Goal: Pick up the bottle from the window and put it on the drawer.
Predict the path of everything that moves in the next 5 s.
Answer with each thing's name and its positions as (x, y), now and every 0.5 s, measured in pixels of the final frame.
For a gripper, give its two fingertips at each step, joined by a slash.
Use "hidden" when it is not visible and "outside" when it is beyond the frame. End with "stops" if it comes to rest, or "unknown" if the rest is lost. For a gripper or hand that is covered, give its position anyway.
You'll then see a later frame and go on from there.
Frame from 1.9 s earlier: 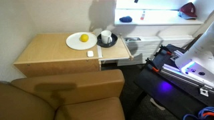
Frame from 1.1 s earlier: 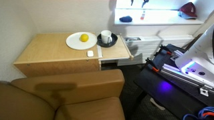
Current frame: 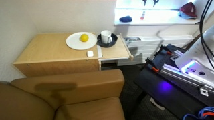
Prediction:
small bottle with orange label: (143, 15) (143, 15) (143, 15) (143, 15) (143, 15) (142, 15) (142, 15) (140, 10) (139, 0) (139, 1) (131, 9)
gripper: (153, 7)/(145, 6) (152, 9)/(144, 8) (146, 12)/(141, 10) (145, 12)/(143, 10) (144, 13)/(143, 11) (144, 17)/(143, 16) (144, 18)/(143, 17) (141, 11)/(139, 10) outside (141, 2)/(137, 0) (133, 10)/(129, 9)

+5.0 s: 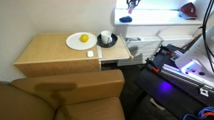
small bottle with orange label: (131, 9) (130, 16) (130, 20) (128, 24) (122, 35) (121, 40) (121, 43) (122, 47) stops
gripper: (133, 10)/(129, 9) (132, 17)/(127, 16) (132, 22)/(127, 22) (130, 25)/(125, 25) (124, 34)/(119, 35) (123, 40)/(117, 40) (121, 41)/(116, 41) (124, 45)/(119, 45) (125, 48)/(119, 48) (124, 48)/(118, 48) (127, 46)/(117, 45)

